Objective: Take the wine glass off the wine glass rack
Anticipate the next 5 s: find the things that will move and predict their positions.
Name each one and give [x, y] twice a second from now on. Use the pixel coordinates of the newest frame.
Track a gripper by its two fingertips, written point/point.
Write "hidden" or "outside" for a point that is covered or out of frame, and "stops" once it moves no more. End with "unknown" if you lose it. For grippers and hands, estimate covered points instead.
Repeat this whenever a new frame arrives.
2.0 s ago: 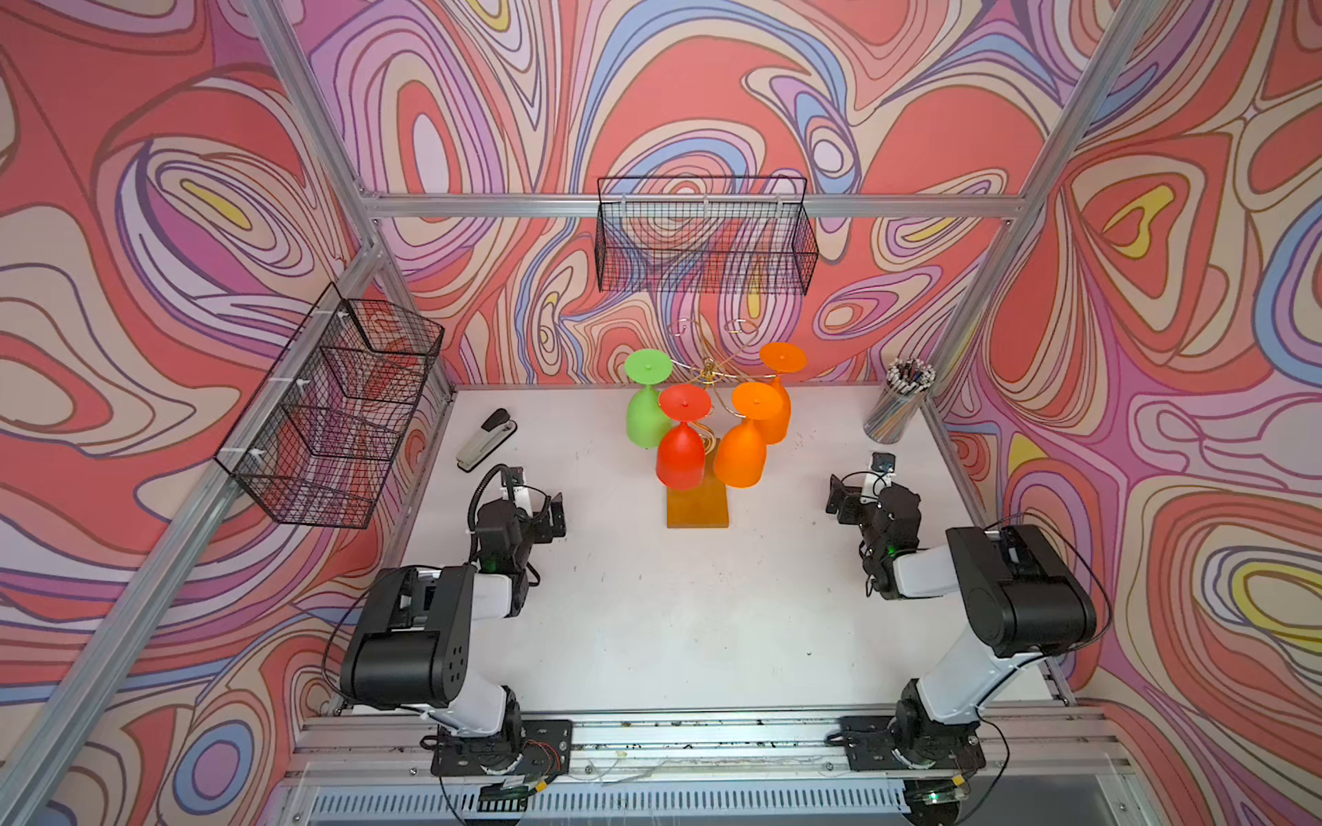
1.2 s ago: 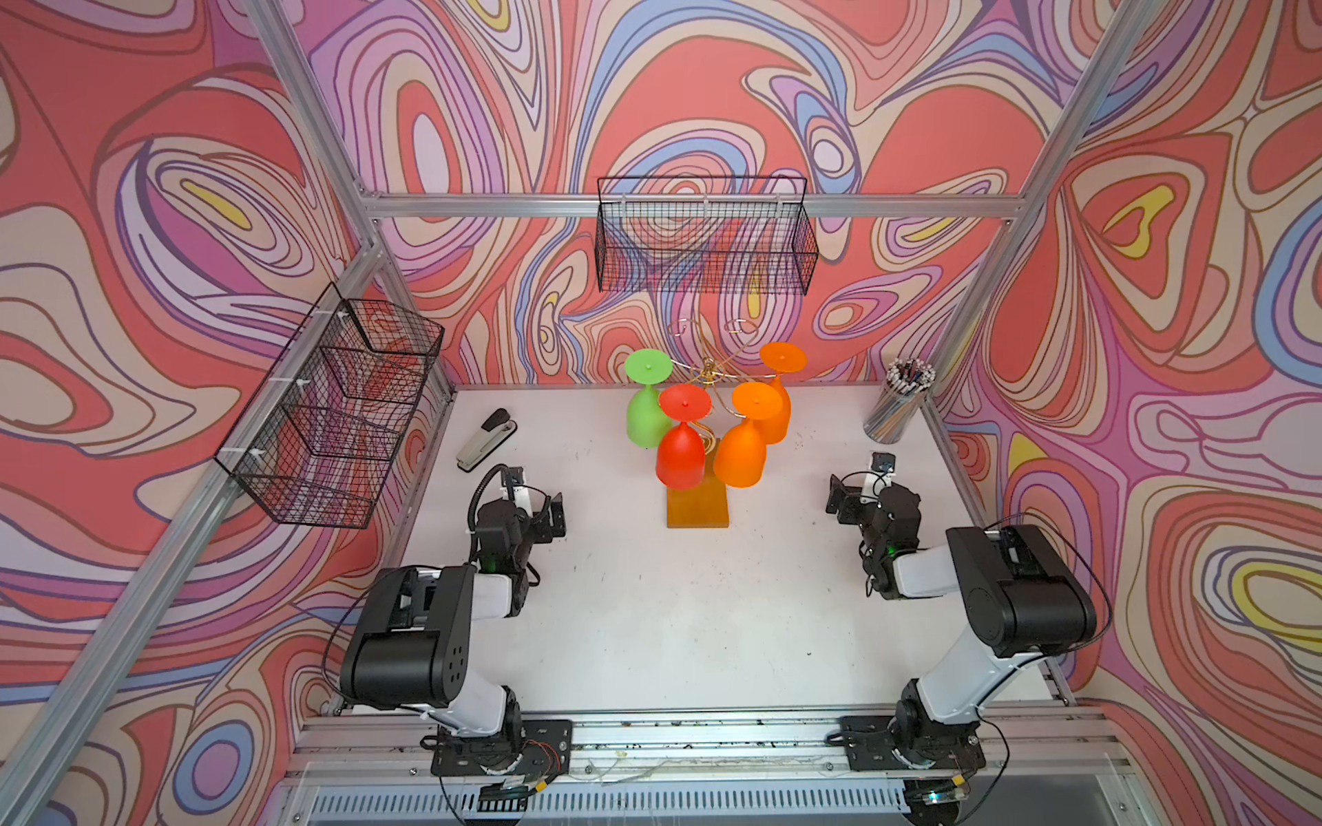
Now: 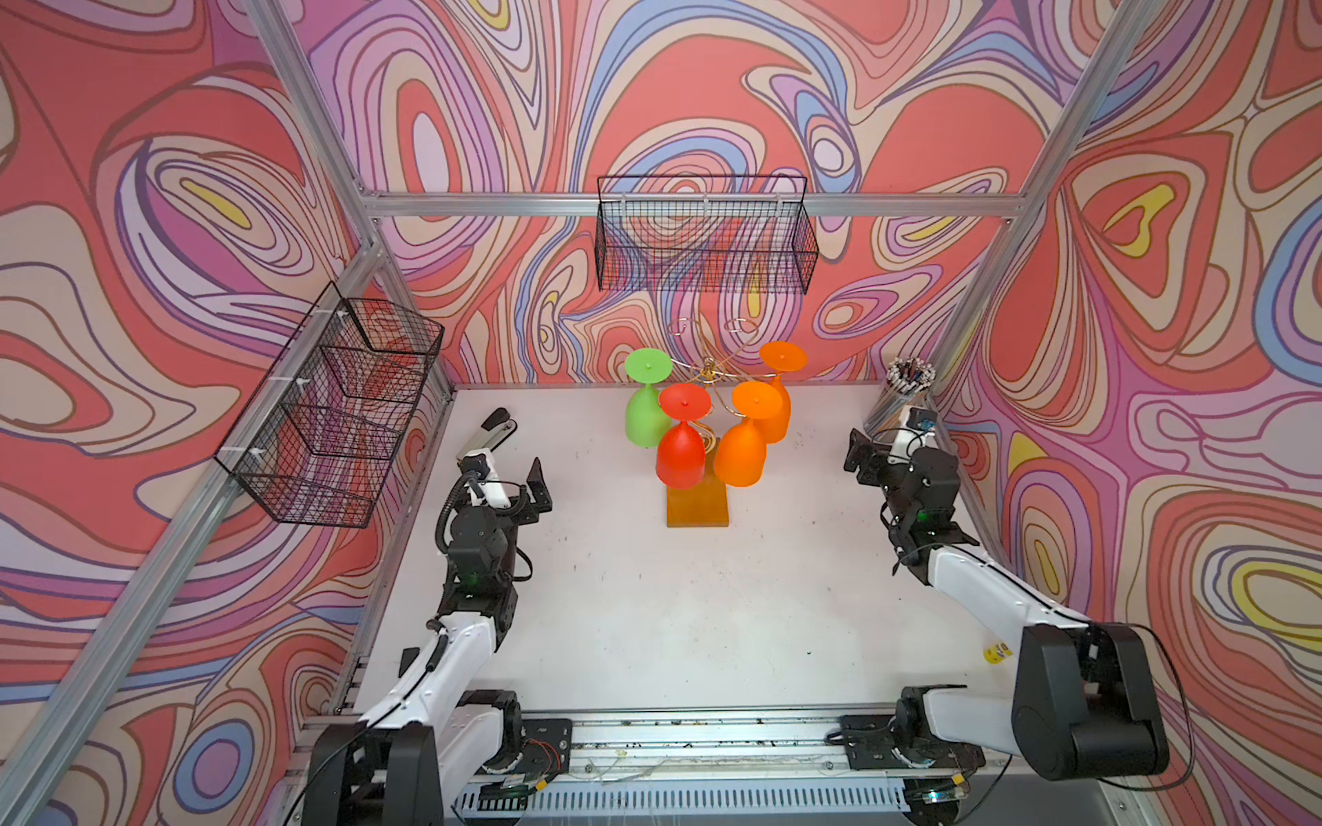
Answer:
robot's left gripper: [479, 471]/[535, 462] [494, 433]/[547, 427] [529, 441]/[571, 441] [543, 448]/[582, 450] [544, 454]/[584, 455] stops
robot's right gripper: [852, 432]/[901, 440] [869, 413]/[909, 428] [842, 359]/[847, 381] [822, 346]/[821, 366] [801, 354]/[802, 371] [800, 346]/[800, 358] stops

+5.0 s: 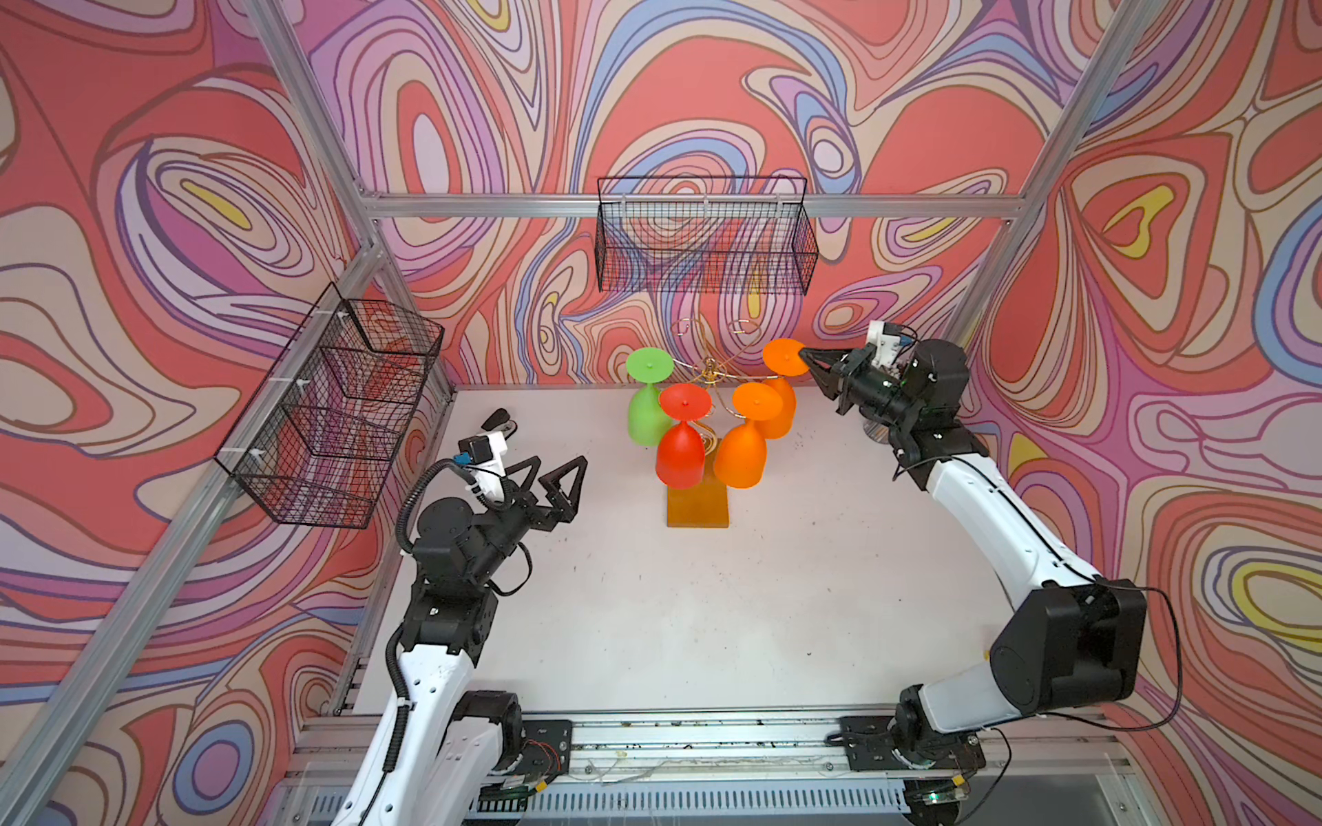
orange plastic wine glass: [777, 392] [770, 387] [758, 376] [758, 373] [774, 371] [818, 362] [858, 328] [871, 278] [806, 304] [778, 327] [763, 336]
robot's left gripper: [539, 459]/[582, 461] [539, 459]/[582, 461] [539, 459]/[582, 460] [539, 459]/[582, 461] [539, 461]/[582, 462] [538, 460]/[582, 463] [553, 441]/[591, 459] [626, 368]/[636, 398] [712, 349]/[707, 376] stops
robot's right gripper: [802, 351]/[802, 351] [786, 352]/[786, 352] [778, 344]/[778, 344] [777, 341]/[777, 341] [795, 334]/[795, 334] [840, 327]/[840, 327] [913, 312]/[913, 312] [942, 263]/[942, 263] [890, 293]/[890, 293] [859, 314]/[859, 314] [839, 317]/[839, 317]

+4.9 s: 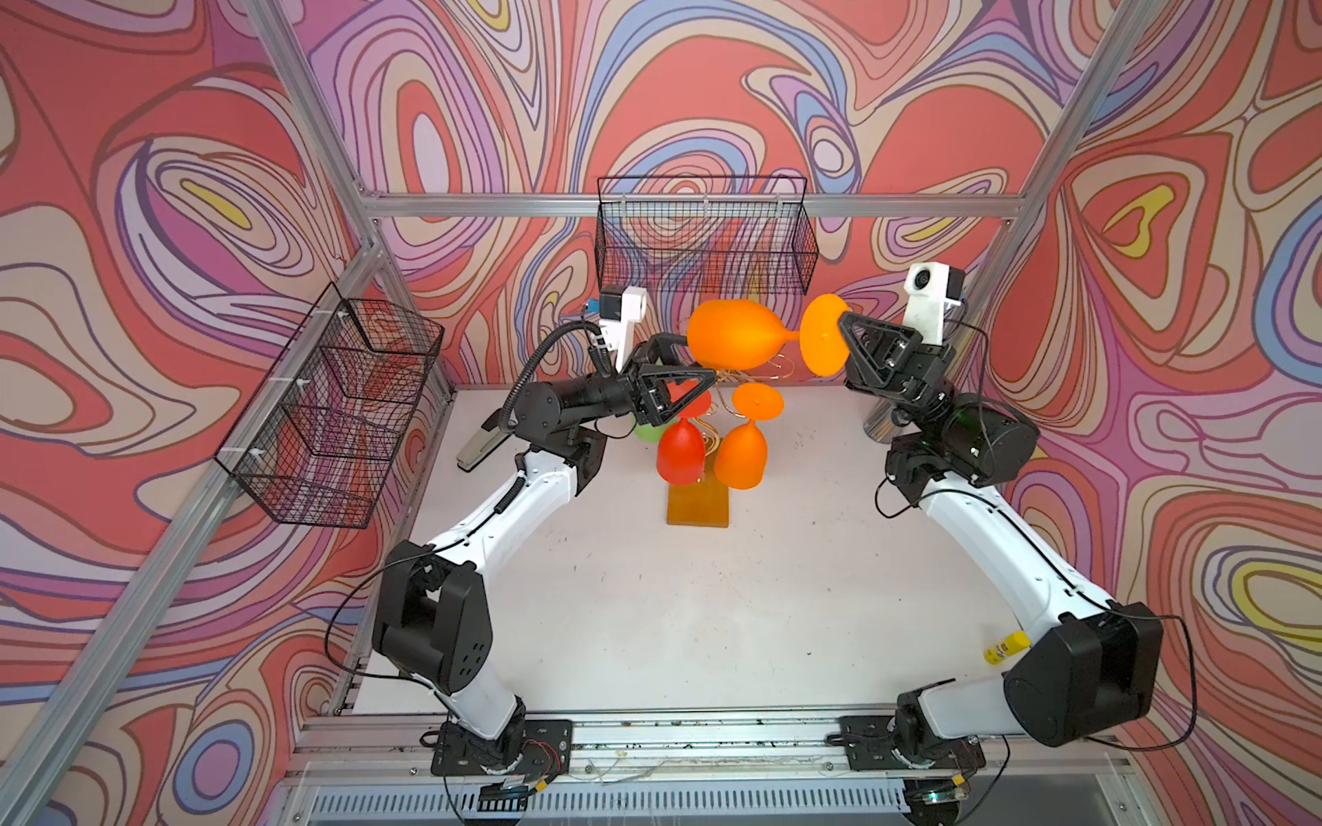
orange plastic wine glass: [764, 335] [754, 345] [731, 363] [720, 391] [744, 519] [757, 562] [767, 570] stops
robot's left gripper: [722, 348]/[715, 376] [714, 361]/[712, 374] [699, 392]/[699, 394] [687, 426]/[688, 428] [736, 564]/[737, 566] [769, 586]/[770, 588] [776, 591]/[777, 593] [775, 589]/[776, 593] [765, 563]/[774, 597] [764, 516]/[782, 562] [602, 444]/[648, 472]
robot's right gripper: [842, 316]/[842, 316] [837, 318]/[837, 318] [825, 309]/[803, 313] [905, 305]/[929, 316] [902, 373]/[943, 391] [919, 389]/[967, 410] [923, 389]/[975, 412] [947, 393]/[1004, 420] [942, 393]/[998, 419] [930, 392]/[984, 417] [862, 395]/[897, 418]

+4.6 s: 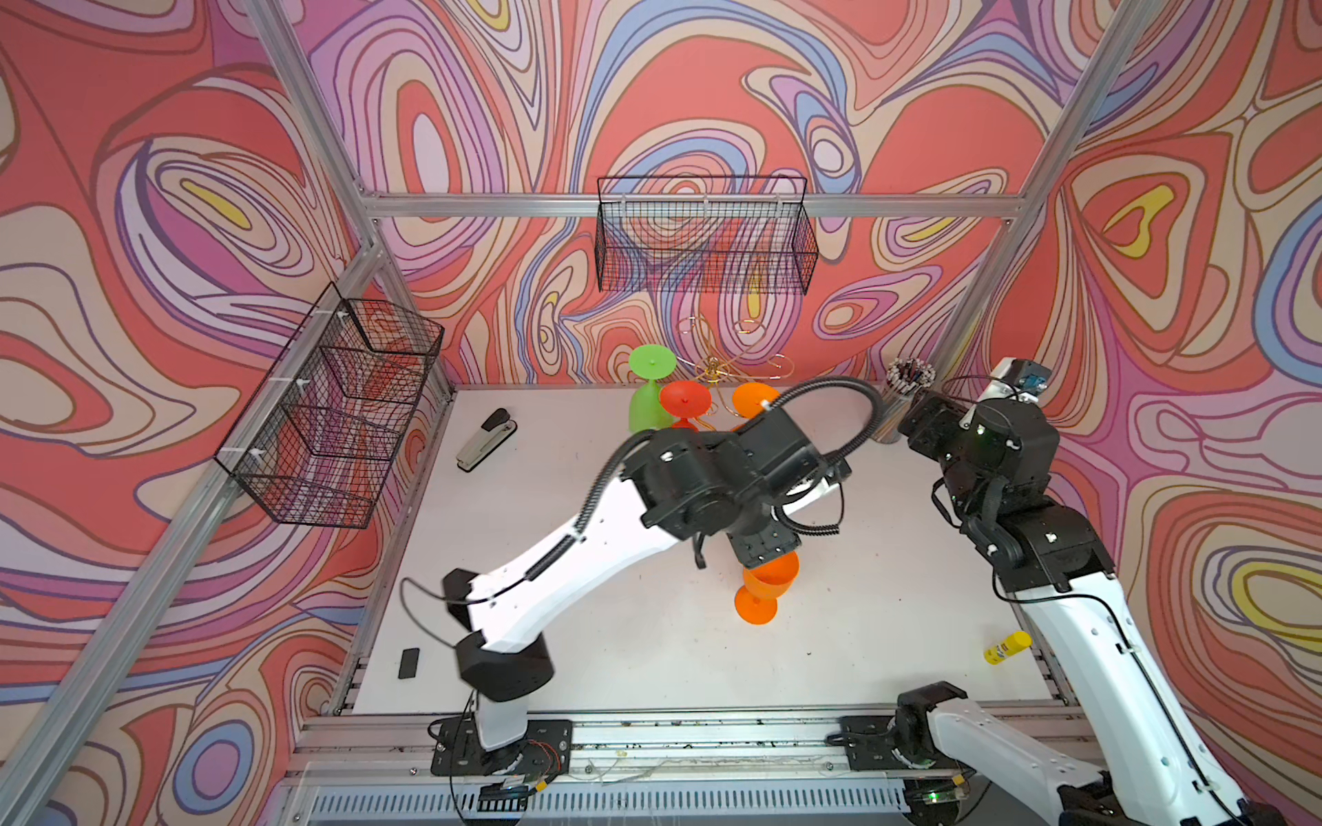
robot's left gripper: [757, 494]/[780, 542] [594, 439]/[641, 465] [590, 430]/[637, 446] [586, 423]/[634, 438] [583, 422]/[631, 436] [580, 424]/[627, 437] [575, 425]/[621, 438] stops
robot's right gripper: [920, 391]/[971, 416] [844, 394]/[874, 417] [799, 384]/[813, 404] [790, 383]/[798, 400] [781, 388]/[787, 402] [775, 388]/[780, 399] [771, 392]/[774, 399] stops

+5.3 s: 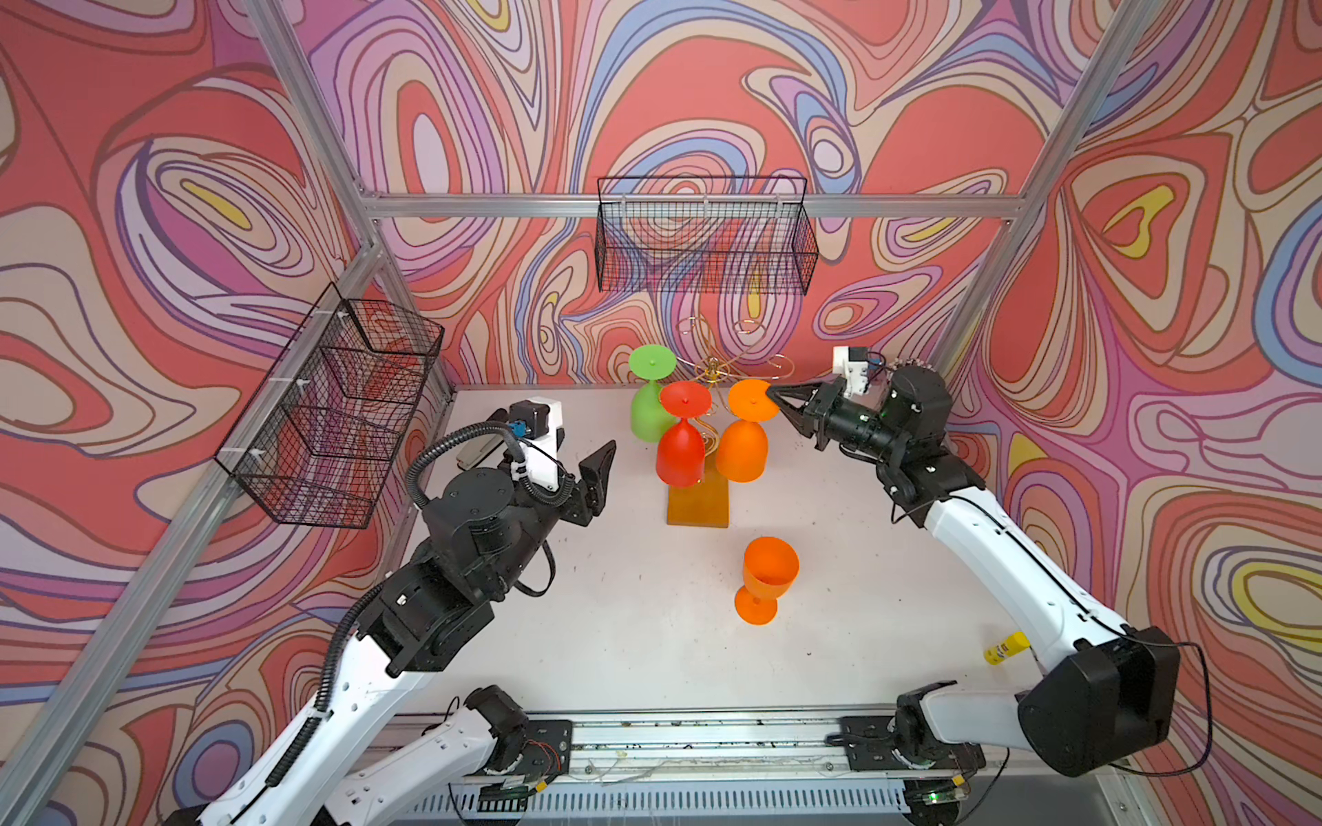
orange plastic wine glass: [746, 434] [737, 436] [734, 425] [735, 418] [739, 417] [749, 411] [772, 411] [805, 401] [830, 368] [812, 346] [796, 332]
robot's left gripper: [564, 431]/[611, 443] [561, 431]/[612, 444] [554, 430]/[617, 446] [551, 432]/[619, 449] [551, 432]/[619, 449] [546, 434]/[614, 451] [547, 436]/[615, 454] [549, 438]/[617, 457] [639, 433]/[688, 471] [738, 411]/[753, 464] [699, 346]/[700, 379]
robot's right gripper: [768, 390]/[768, 390] [759, 392]/[759, 392] [753, 381]/[753, 381] [756, 373]/[756, 373] [758, 377]/[758, 377] [767, 370]/[767, 370] [781, 371]/[781, 371] [832, 370]/[832, 370] [897, 328]/[897, 328] [854, 317]/[854, 317] [881, 319]/[881, 319]

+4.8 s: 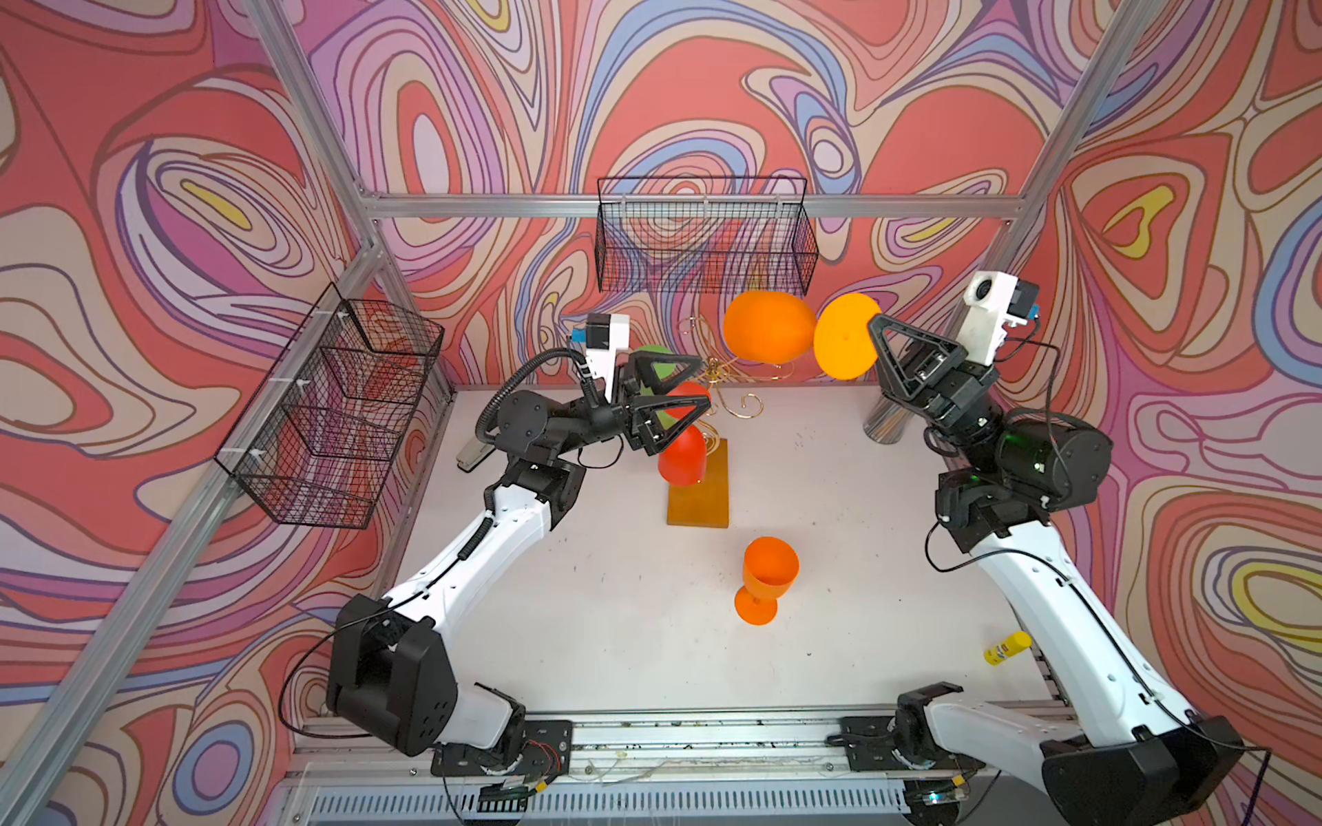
orange plastic wine glass: [801, 332] [788, 332] [774, 333] [761, 338] [745, 352] [728, 404] [701, 487] [669, 527] hidden [701, 564] [699, 577]
robot's left gripper: [702, 363]/[708, 401] [702, 337]/[698, 368] [710, 339]/[705, 369] [718, 351]/[715, 363] [711, 376]/[711, 378] [709, 408]/[709, 411] [687, 528]/[689, 530] [658, 551]/[660, 553] [692, 560]/[693, 562] [704, 580]/[705, 582] [705, 591]/[706, 593]
robot's right gripper: [873, 317]/[873, 317] [860, 319]/[860, 319] [858, 316]/[858, 316] [854, 316]/[854, 316] [850, 312]/[824, 316] [903, 311]/[916, 321] [876, 369]/[902, 386] [871, 374]/[897, 390] [873, 378]/[901, 395] [892, 389]/[924, 408] [900, 390]/[932, 410]

